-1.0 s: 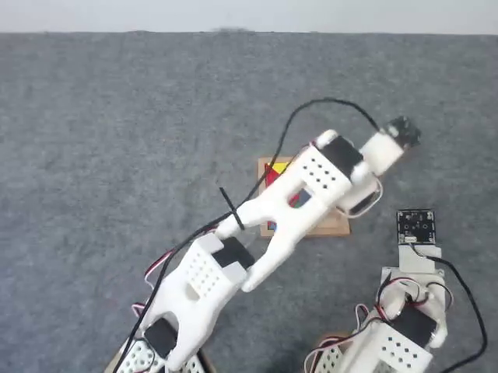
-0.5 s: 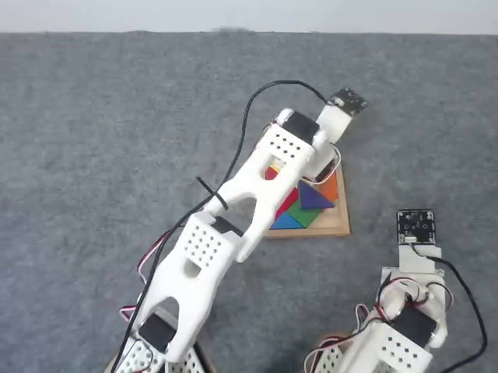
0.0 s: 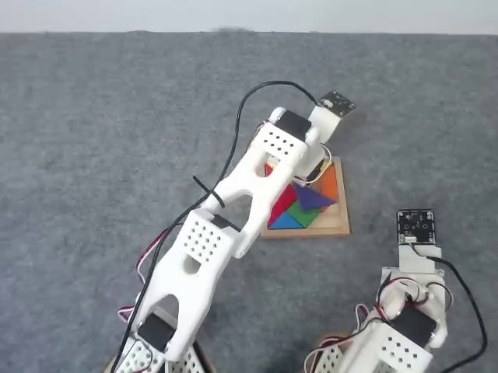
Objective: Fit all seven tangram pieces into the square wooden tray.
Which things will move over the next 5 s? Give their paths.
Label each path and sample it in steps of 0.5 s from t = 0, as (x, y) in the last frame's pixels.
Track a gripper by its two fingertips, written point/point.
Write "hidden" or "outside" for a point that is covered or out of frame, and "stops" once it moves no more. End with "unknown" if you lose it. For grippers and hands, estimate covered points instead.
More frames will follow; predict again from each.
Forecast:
purple triangle tangram piece: (311, 198) (320, 210) (327, 218) stops
left gripper: (298, 176)/(304, 181) (310, 190)/(316, 195) (315, 188)/(321, 193) (315, 186)/(320, 191) (322, 204)/(328, 209) (327, 204)/(332, 210) (329, 167)/(335, 172) (256, 115)/(267, 118) (171, 135)/(184, 135) (160, 194)/(172, 195) (162, 218)/(172, 219)
right gripper: (405, 246)/(415, 246) (405, 246)/(415, 246) (405, 246)/(415, 246) (405, 246)/(415, 246) (405, 246)/(415, 246) (405, 246)/(415, 246) (405, 246)/(415, 246) (405, 246)/(415, 246) (405, 246)/(415, 246) (380, 239)/(390, 237) (361, 238)/(370, 235)

